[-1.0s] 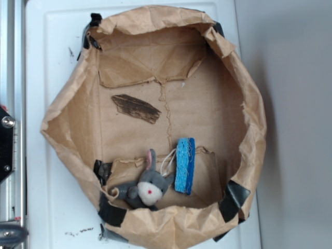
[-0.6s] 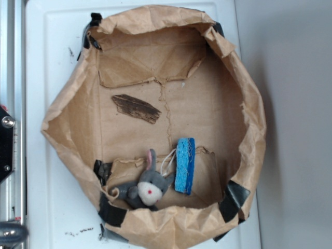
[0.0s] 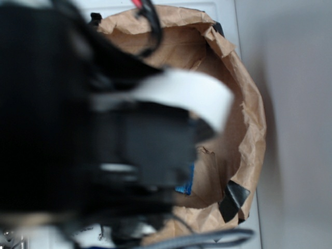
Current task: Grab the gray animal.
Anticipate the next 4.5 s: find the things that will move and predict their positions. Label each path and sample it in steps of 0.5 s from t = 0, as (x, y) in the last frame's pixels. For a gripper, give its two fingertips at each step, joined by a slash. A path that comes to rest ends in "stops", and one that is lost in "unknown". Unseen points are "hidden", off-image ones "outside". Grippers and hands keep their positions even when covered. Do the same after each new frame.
gray plush animal: hidden (146, 187) (146, 187) (146, 187) (146, 187) (148, 192) hidden hidden (153, 158) (148, 131)
blue sponge: (185, 166) (185, 166) (185, 166) (185, 166) (185, 166) (186, 165) (188, 163) (192, 153) (196, 137) (174, 133)
black robot gripper: (106, 236)/(148, 228) (158, 183)/(183, 183) (137, 171)/(162, 170) (122, 168)/(146, 165) (123, 186)/(146, 185) (131, 204)/(154, 203) (148, 207)/(169, 206) (153, 195)/(174, 192) (150, 173)/(172, 167) (144, 143)/(170, 135)

